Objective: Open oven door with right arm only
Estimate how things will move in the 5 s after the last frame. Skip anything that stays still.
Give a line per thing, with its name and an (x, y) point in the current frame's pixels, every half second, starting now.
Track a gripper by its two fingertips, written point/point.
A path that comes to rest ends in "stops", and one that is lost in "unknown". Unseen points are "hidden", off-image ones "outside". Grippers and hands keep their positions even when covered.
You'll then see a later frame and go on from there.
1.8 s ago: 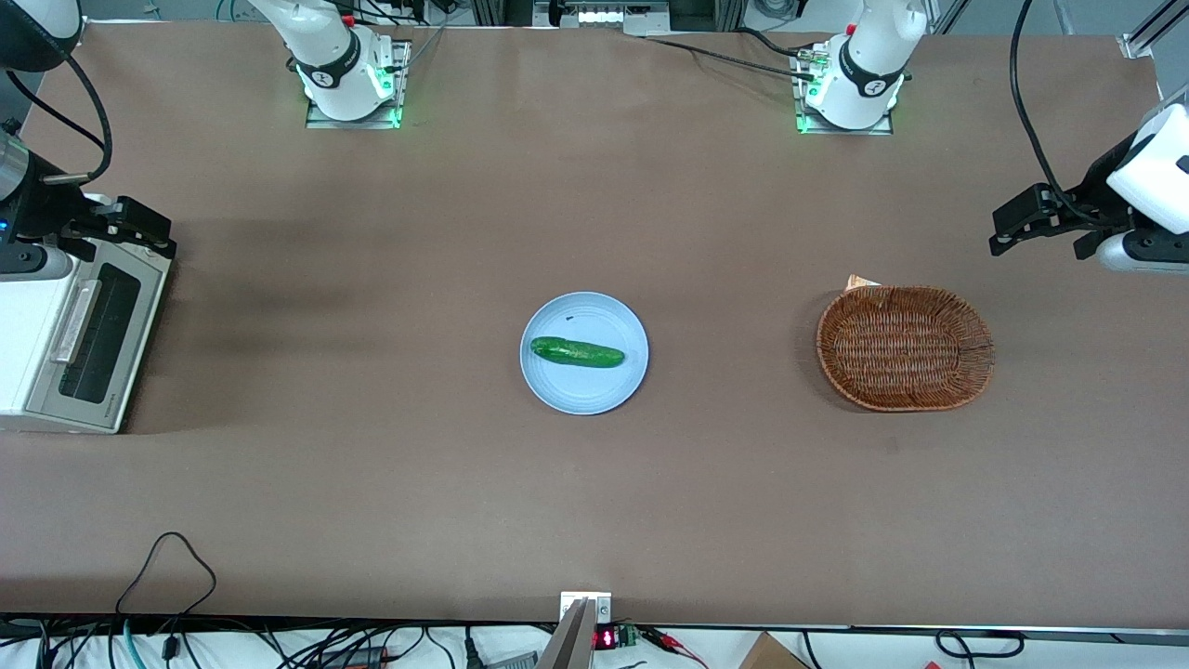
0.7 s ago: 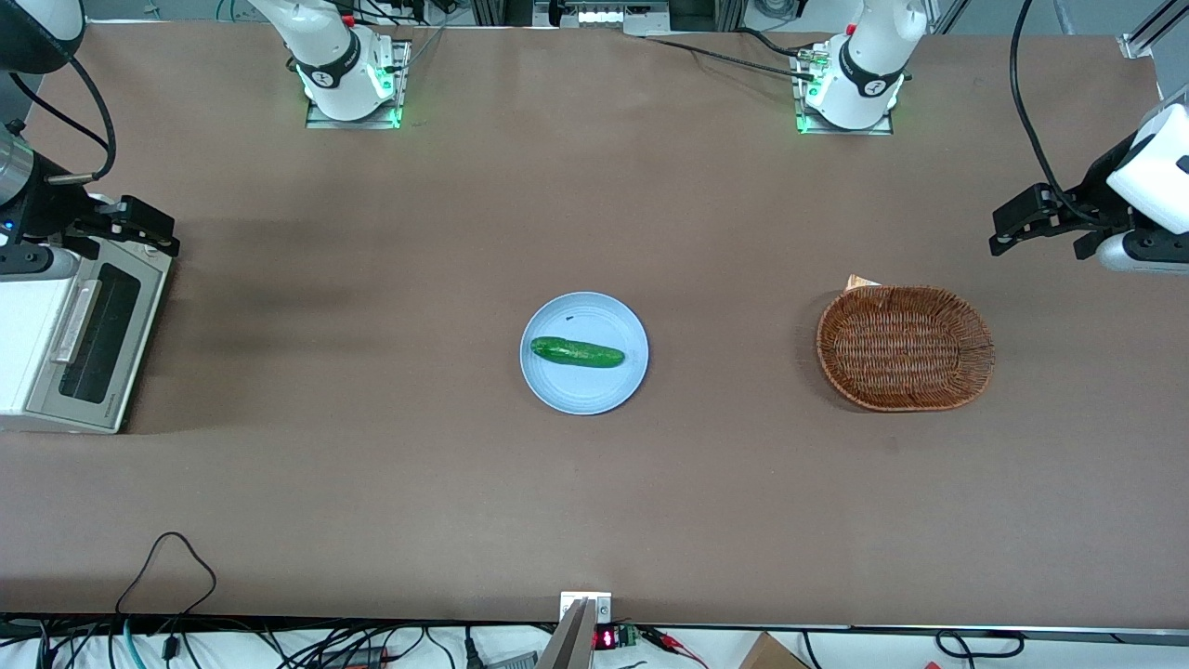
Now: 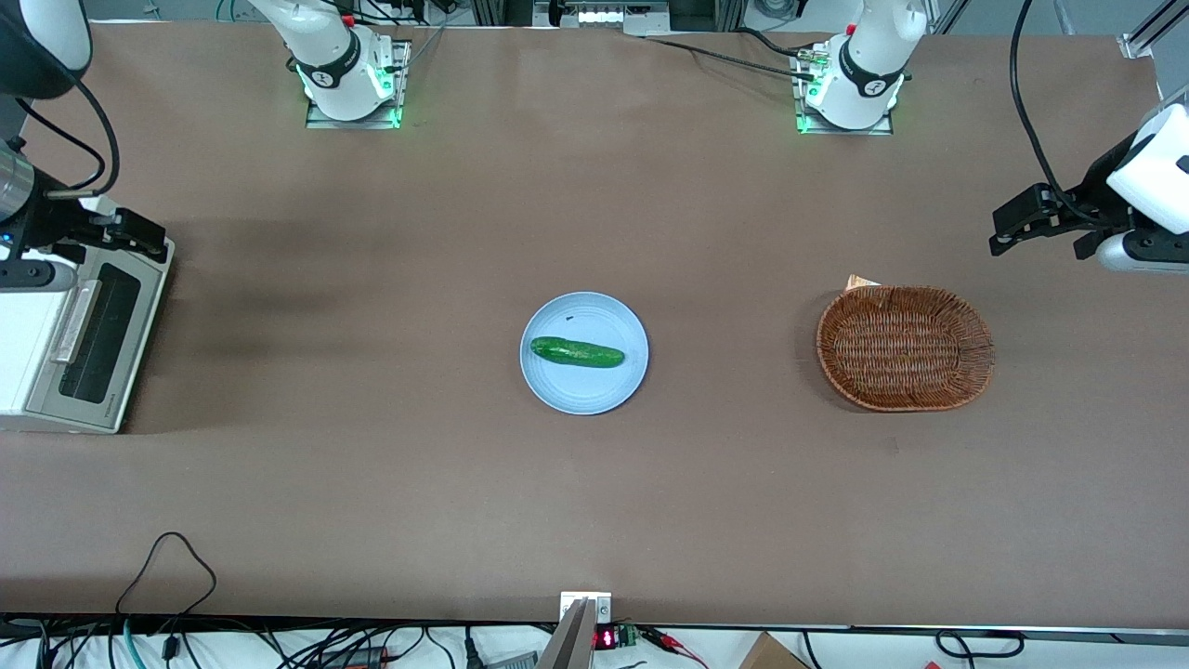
left gripper: (167, 256)/(163, 236) (144, 275)/(145, 256) (111, 281)/(113, 264) (87, 294)/(90, 280) (73, 325)/(77, 308) (67, 336)/(71, 317) (67, 332)/(71, 315) (67, 331)/(71, 314) (68, 331)/(72, 314) (75, 330)/(79, 313) (89, 328)/(93, 311)

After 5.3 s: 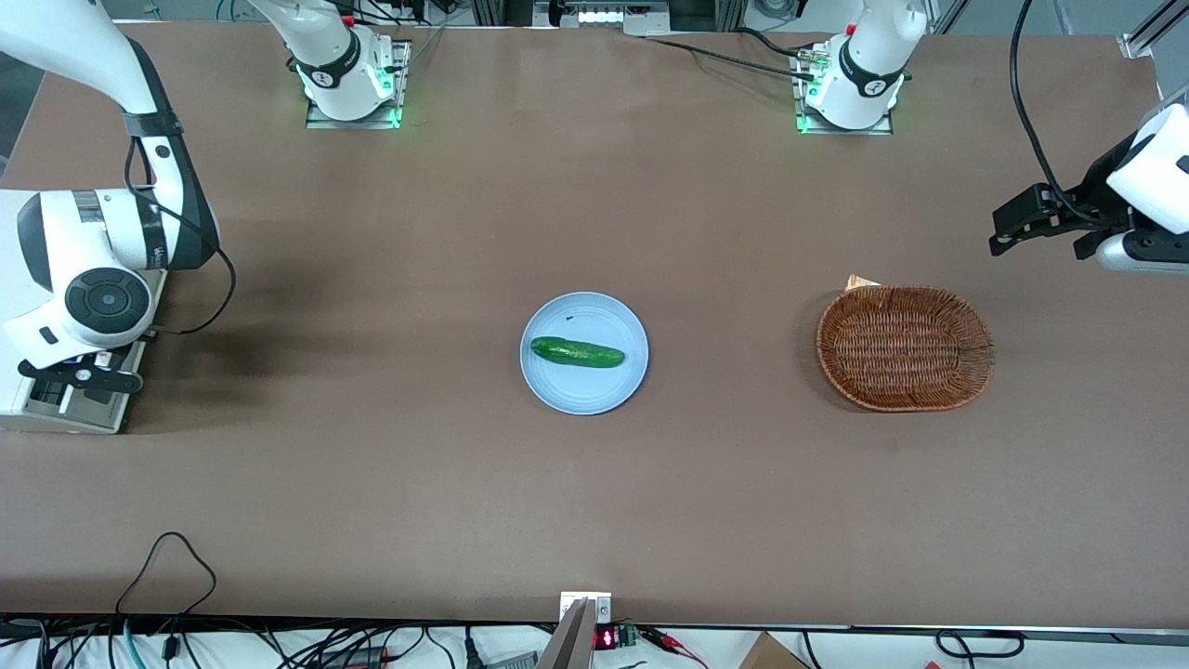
toaster oven door: (112, 336) (122, 336) (131, 336) (146, 338) (157, 340) (166, 342) (173, 346) (179, 351) stops
left gripper: (98, 327)/(102, 310) (119, 327)/(122, 310) (138, 329)/(142, 312) (167, 332)/(170, 316) (187, 338)/(191, 321) (205, 345)/(208, 328) (218, 352)/(222, 335) (227, 359)/(231, 342) (235, 359)/(239, 342) (237, 354)/(240, 336) (221, 326)/(225, 306)

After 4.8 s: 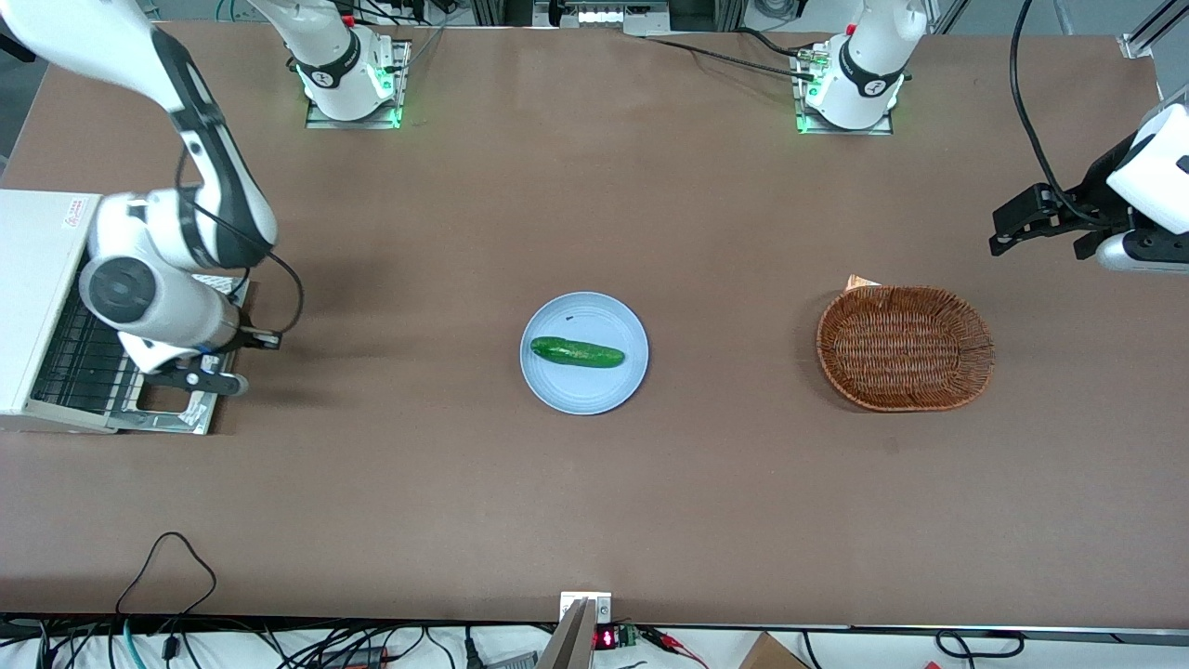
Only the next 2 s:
left gripper: (227, 346)/(230, 327) (215, 303)/(218, 282) (208, 274)/(207, 250) (204, 262)/(201, 238) (202, 258)/(199, 236)

